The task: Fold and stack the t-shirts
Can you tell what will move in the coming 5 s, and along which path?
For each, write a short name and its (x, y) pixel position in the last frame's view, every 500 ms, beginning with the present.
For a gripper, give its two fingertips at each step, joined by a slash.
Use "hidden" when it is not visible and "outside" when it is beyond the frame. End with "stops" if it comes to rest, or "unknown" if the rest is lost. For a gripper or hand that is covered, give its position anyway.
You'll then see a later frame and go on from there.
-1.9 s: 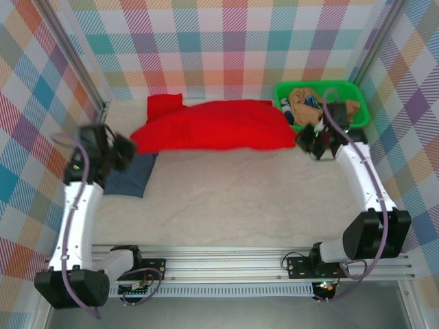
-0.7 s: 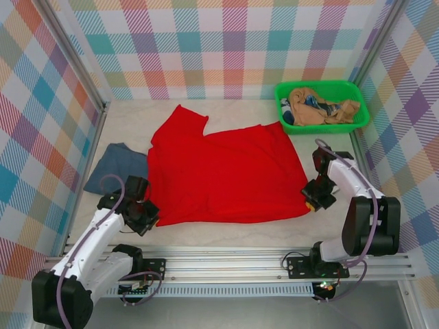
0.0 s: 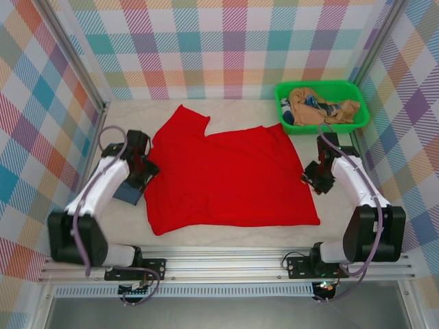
red t-shirt: (227, 175) (227, 175) (224, 173) (226, 174) (229, 175) (232, 175) (240, 177) (240, 177) (239, 176) (233, 174) (233, 174)
robot's left gripper: (145, 187)/(153, 177) (132, 163)/(136, 156) (126, 161)/(129, 156) (125, 157)/(128, 152) (131, 163)/(132, 159) (134, 160)/(134, 156) (133, 158)/(133, 152) (161, 141)/(166, 133) (184, 173)/(189, 168) (163, 176)/(167, 171) (183, 168)/(193, 165)
robot's right gripper: (305, 183)/(312, 189) (282, 169)/(289, 173) (284, 169)/(290, 174) (283, 171)/(289, 175) (293, 175)/(298, 180) (305, 181)/(310, 185) (312, 183)/(318, 188) (311, 165)/(319, 171) (299, 170)/(305, 176) (288, 167)/(295, 173) (300, 158)/(311, 165)

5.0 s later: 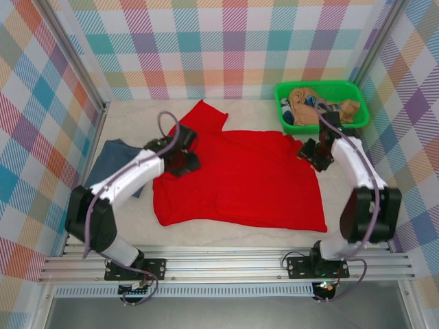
robot's left gripper: (183, 169)/(194, 166) (197, 200)/(209, 201) (199, 203)/(205, 204) (196, 195)/(197, 195) (193, 204)/(196, 205) (185, 206)/(189, 206) (184, 202)/(191, 202) (192, 204)/(202, 204) (196, 201)/(196, 201) (190, 193)/(190, 193) (173, 196)/(173, 196)
robot's right gripper: (301, 158)/(311, 166) (303, 194)/(313, 203) (305, 194)/(315, 203) (309, 199)/(319, 208) (304, 201)/(313, 210) (307, 204)/(313, 211) (313, 195)/(322, 204) (317, 210)/(324, 221) (316, 212)/(323, 223) (313, 220)/(319, 233) (312, 228)/(316, 236)

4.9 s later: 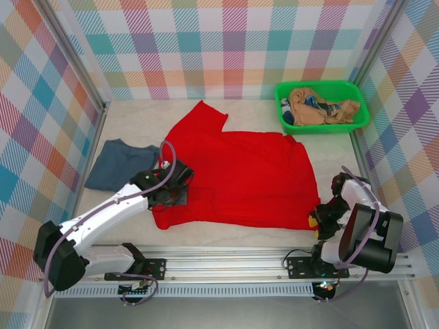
red t-shirt: (233, 174) (233, 170) (233, 167) (233, 170) (232, 167) (232, 163) (231, 161) stops
robot's left gripper: (177, 196)/(177, 196) (162, 194)/(163, 194) (156, 189)/(156, 189) (158, 197)/(158, 197) (172, 166)/(172, 166) (176, 150)/(176, 150) (174, 140)/(174, 140) (176, 136)/(176, 136) (179, 133)/(180, 133) (168, 131)/(181, 132) (138, 183)/(147, 179)
robot's right gripper: (312, 227)/(316, 237) (319, 215)/(319, 215) (321, 213)/(321, 213) (322, 218)/(322, 218) (319, 199)/(319, 199) (317, 189)/(317, 189) (315, 181)/(315, 181) (312, 177)/(312, 177) (310, 173)/(310, 173) (307, 161)/(315, 169) (297, 185)/(306, 193)

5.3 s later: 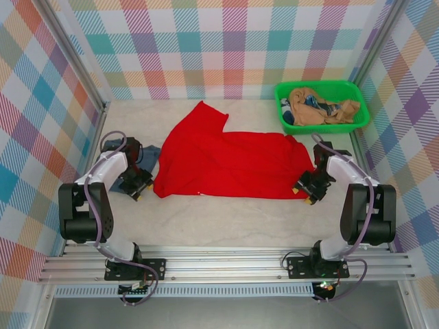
red t-shirt: (230, 159) (230, 159) (231, 164) (231, 170) stops
robot's left gripper: (141, 197)/(148, 190) (150, 197)/(156, 192) (150, 193)/(150, 193) (145, 208)/(149, 206) (169, 158)/(174, 156) (179, 157)/(184, 156) (183, 155)/(183, 155) (186, 145)/(186, 145) (188, 139)/(188, 139) (169, 148)/(180, 147) (156, 199)/(163, 197)
robot's right gripper: (297, 193)/(305, 200) (301, 188)/(309, 194) (304, 190)/(312, 196) (309, 194)/(318, 200) (307, 193)/(316, 199) (307, 193)/(316, 199) (307, 193)/(316, 199) (307, 193)/(316, 199) (307, 193)/(316, 199) (307, 191)/(317, 197) (307, 187)/(318, 193)

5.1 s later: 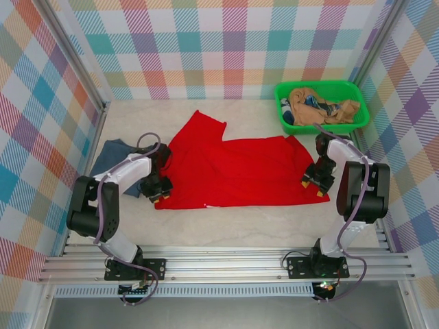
red t-shirt: (234, 168) (234, 168) (233, 168) (232, 169) (231, 173) (233, 177) stops
robot's left gripper: (158, 200)/(163, 198) (157, 199)/(157, 199) (152, 186)/(155, 186) (169, 196)/(172, 195) (162, 204)/(164, 204) (160, 202)/(163, 200) (179, 183)/(181, 182) (167, 180)/(171, 178) (187, 156)/(191, 153) (180, 166)/(181, 166) (180, 167)/(181, 166)
robot's right gripper: (307, 187)/(318, 194) (309, 192)/(319, 198) (309, 192)/(320, 198) (311, 179)/(318, 184) (314, 192)/(317, 196) (322, 196)/(326, 202) (311, 183)/(315, 188) (313, 180)/(316, 185) (245, 164)/(251, 167) (210, 171)/(216, 173) (203, 169)/(209, 171)

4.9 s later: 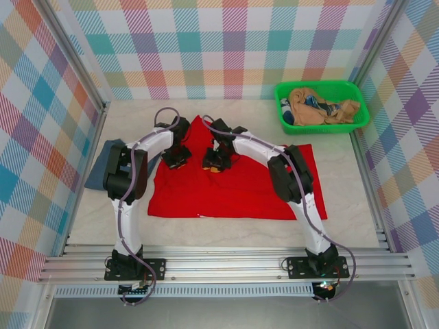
robot's left gripper: (180, 167)/(181, 166) (180, 167)/(181, 166) (180, 166)/(181, 166) (181, 166)/(181, 166) (180, 166)/(180, 166) (179, 166)/(180, 166) (178, 166)/(178, 166) (175, 163)/(178, 162) (183, 121)/(188, 117) (189, 122)/(194, 117) (190, 117)/(195, 113)
robot's right gripper: (205, 169)/(211, 171) (204, 172)/(210, 174) (207, 170)/(211, 171) (207, 170)/(208, 171) (209, 166)/(209, 166) (219, 167)/(219, 167) (224, 166)/(224, 166) (224, 163)/(230, 166) (299, 150)/(301, 152) (306, 147)/(311, 151) (308, 141)/(314, 145)

